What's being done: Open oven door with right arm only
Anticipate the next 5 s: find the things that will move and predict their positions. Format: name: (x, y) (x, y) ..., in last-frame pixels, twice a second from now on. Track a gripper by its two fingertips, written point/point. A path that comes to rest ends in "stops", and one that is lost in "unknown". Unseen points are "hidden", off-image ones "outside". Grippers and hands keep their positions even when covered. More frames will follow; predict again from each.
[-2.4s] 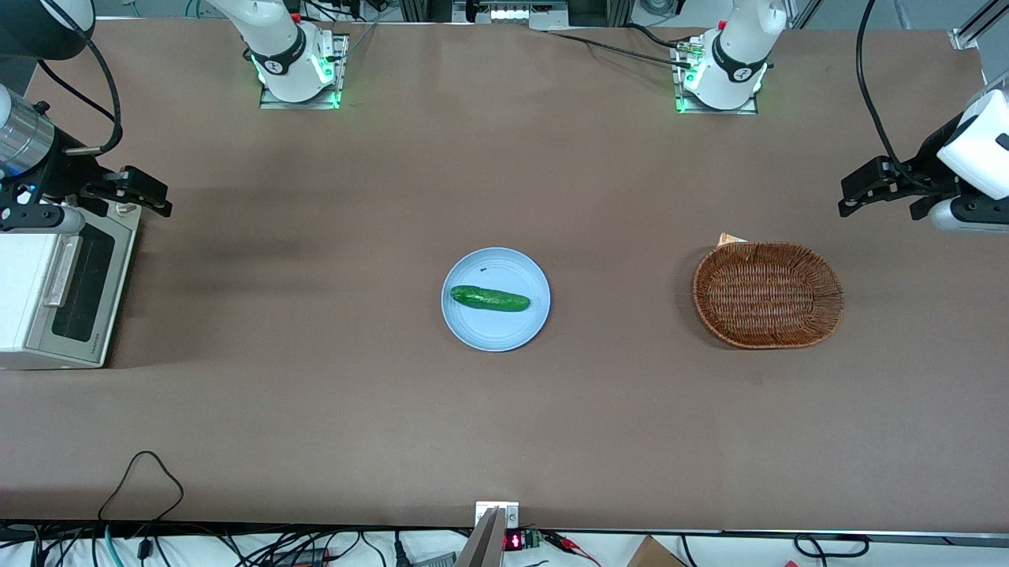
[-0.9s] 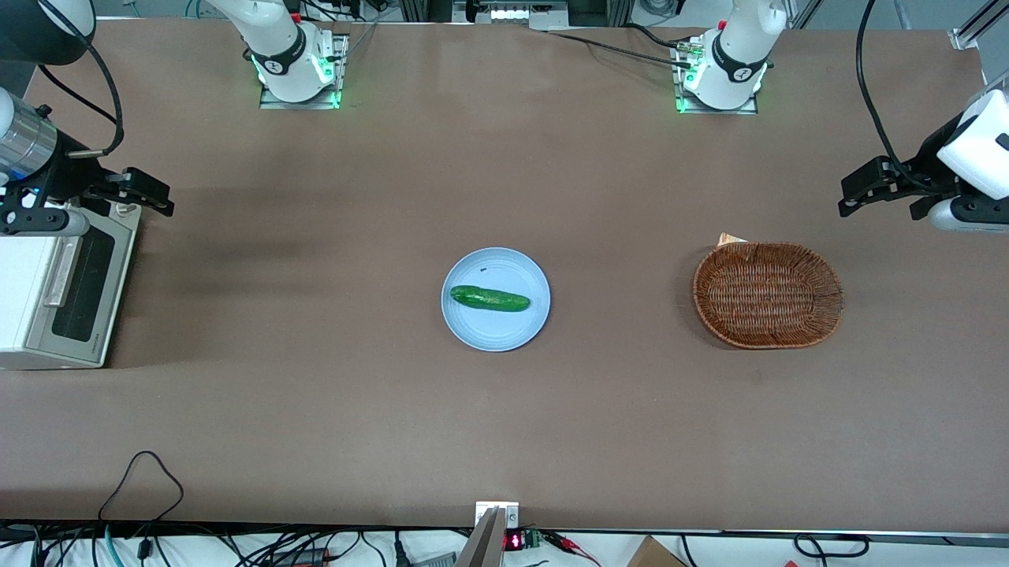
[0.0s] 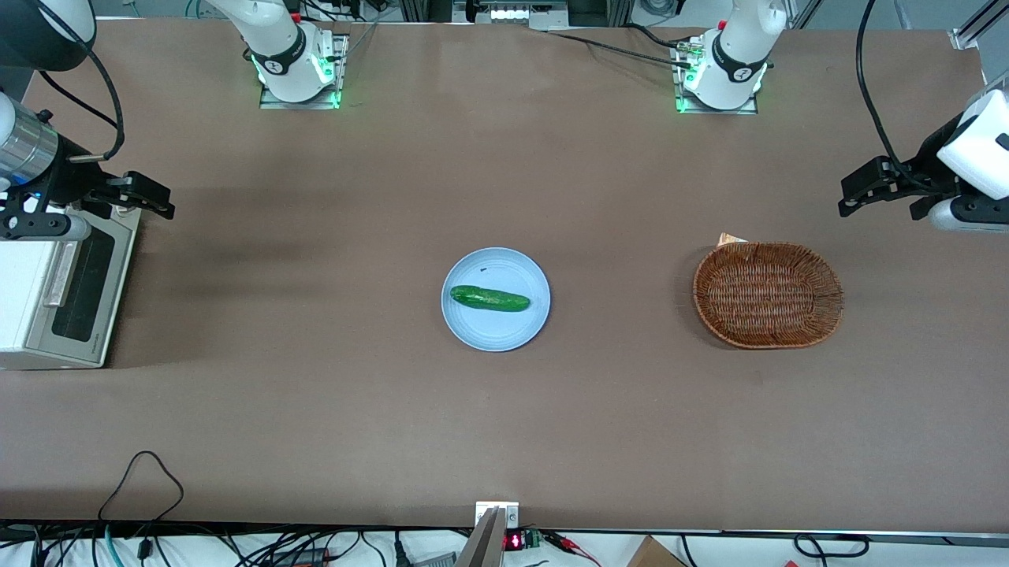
gripper: (111, 213)/(169, 213) (132, 213)/(163, 213) (149, 211)/(150, 211) (124, 212)/(125, 212) (62, 243)/(64, 243) (28, 279)/(30, 279) (45, 281)/(46, 281) (54, 275)/(55, 275) stops

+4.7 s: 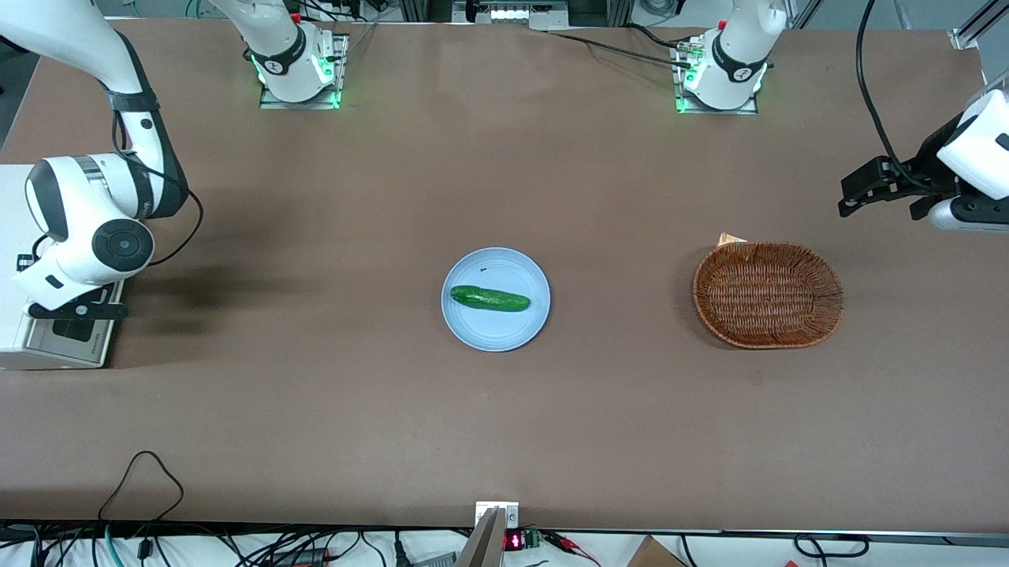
toaster oven door: (84, 287) (100, 288) (117, 289) (134, 290) (141, 292) (148, 294) stops
gripper: (57, 274)/(57, 274) (67, 275)/(67, 275) (107, 280)/(108, 280) (158, 289)/(158, 289) (175, 294)/(175, 294) (186, 295)/(186, 295) (194, 294)/(195, 294) (203, 293)/(205, 293) (216, 277)/(228, 279) (182, 247)/(230, 258) (95, 210)/(151, 213)

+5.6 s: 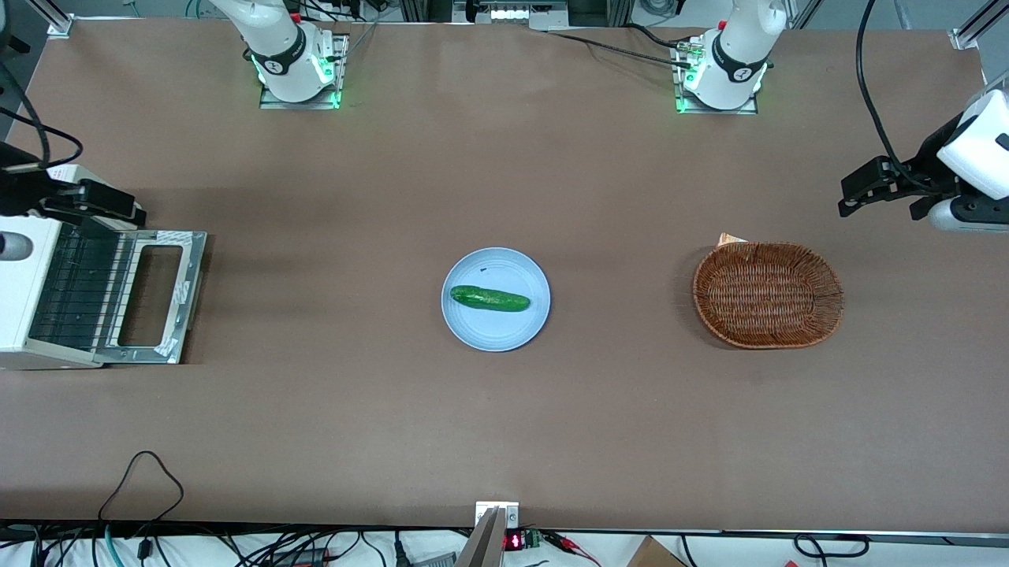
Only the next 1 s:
gripper: (84, 219)/(141, 219) (95, 191)/(151, 184) (92, 198)/(147, 193)

